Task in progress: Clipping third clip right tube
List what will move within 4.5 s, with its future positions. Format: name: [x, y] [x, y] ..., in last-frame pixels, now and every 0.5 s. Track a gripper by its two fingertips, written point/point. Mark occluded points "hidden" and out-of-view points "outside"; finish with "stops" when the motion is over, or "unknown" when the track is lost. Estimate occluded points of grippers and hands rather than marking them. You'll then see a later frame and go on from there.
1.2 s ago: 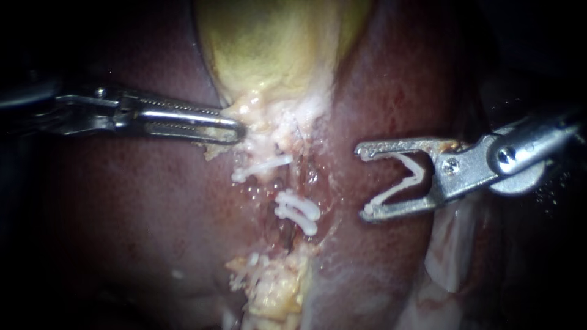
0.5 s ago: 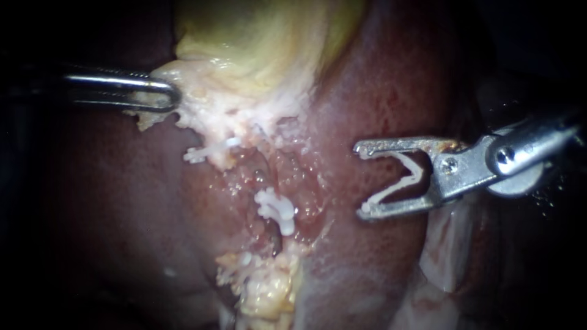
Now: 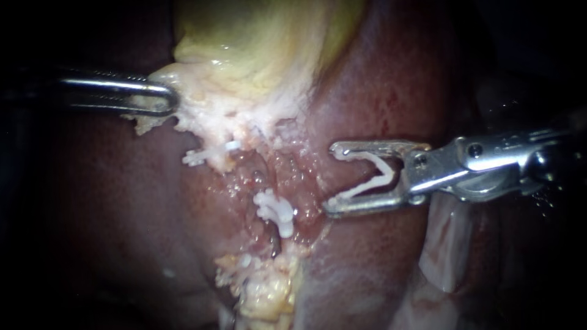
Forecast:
white surgical clip: [366, 179] [335, 181] [304, 184] [279, 184] [278, 184] [276, 190] [271, 185] [266, 176] [259, 174] [260, 173]
right gripper: [331, 150]/[324, 210] [302, 155]/[296, 210] [273, 159]/[269, 211] [249, 161]/[245, 208] [244, 163]/[241, 208] [237, 170]/[239, 218] [231, 165]/[233, 211] [228, 163]/[228, 196] [220, 169]/[221, 187] [219, 169]/[221, 186]

